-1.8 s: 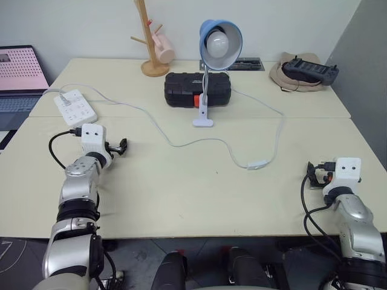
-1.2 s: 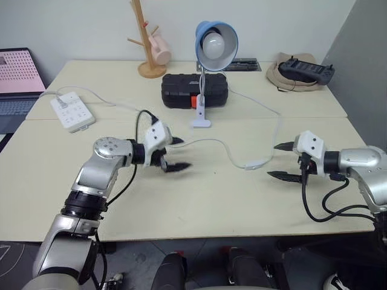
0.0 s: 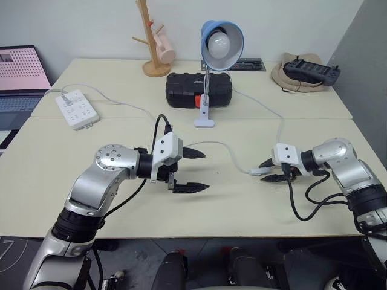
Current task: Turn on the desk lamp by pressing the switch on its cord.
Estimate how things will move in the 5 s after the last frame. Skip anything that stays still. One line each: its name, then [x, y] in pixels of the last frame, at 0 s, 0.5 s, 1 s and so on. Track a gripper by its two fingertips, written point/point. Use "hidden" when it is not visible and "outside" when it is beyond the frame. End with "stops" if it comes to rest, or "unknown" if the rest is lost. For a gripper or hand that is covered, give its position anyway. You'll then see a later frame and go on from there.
white inline cord switch: [260, 171] [260, 167] [247, 148] [236, 138] [234, 143] [233, 146] [233, 146] [235, 143] [235, 143] [235, 146] [236, 148]
left gripper: [206, 156]/[210, 186] [205, 154]/[210, 183] [207, 148]/[213, 169] [222, 145]/[218, 149] [229, 142]/[224, 146] [234, 146]/[229, 150] [235, 143]/[229, 148] [236, 141]/[230, 146] [234, 139]/[230, 144] [234, 139]/[231, 143] [234, 136]/[231, 140]
right gripper: [260, 179]/[258, 167] [260, 171]/[261, 164] [246, 154]/[249, 148] [235, 144]/[238, 146] [234, 149]/[237, 151] [232, 151]/[235, 153] [232, 151]/[235, 153] [234, 149]/[237, 151] [234, 150]/[238, 152] [234, 154]/[237, 155] [234, 154]/[237, 156]

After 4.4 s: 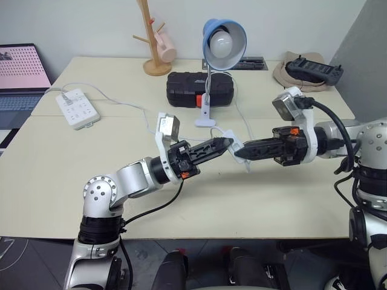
left gripper: [233, 140]/[230, 144] [234, 136]/[231, 140] [235, 133]/[232, 138] [237, 133]/[233, 138] [236, 136]/[233, 140] [236, 138]/[232, 143] [238, 144]/[233, 148] [240, 144]/[235, 148] [240, 142]/[236, 146] [234, 141]/[231, 147] [209, 142]/[212, 154]
right gripper: [234, 153]/[237, 155] [234, 154]/[237, 156] [234, 155]/[237, 157] [234, 157]/[238, 158] [235, 158]/[238, 158] [235, 159]/[239, 159] [235, 160]/[239, 159] [235, 160]/[239, 160] [235, 161]/[239, 160] [234, 162]/[238, 160] [232, 162]/[235, 158]

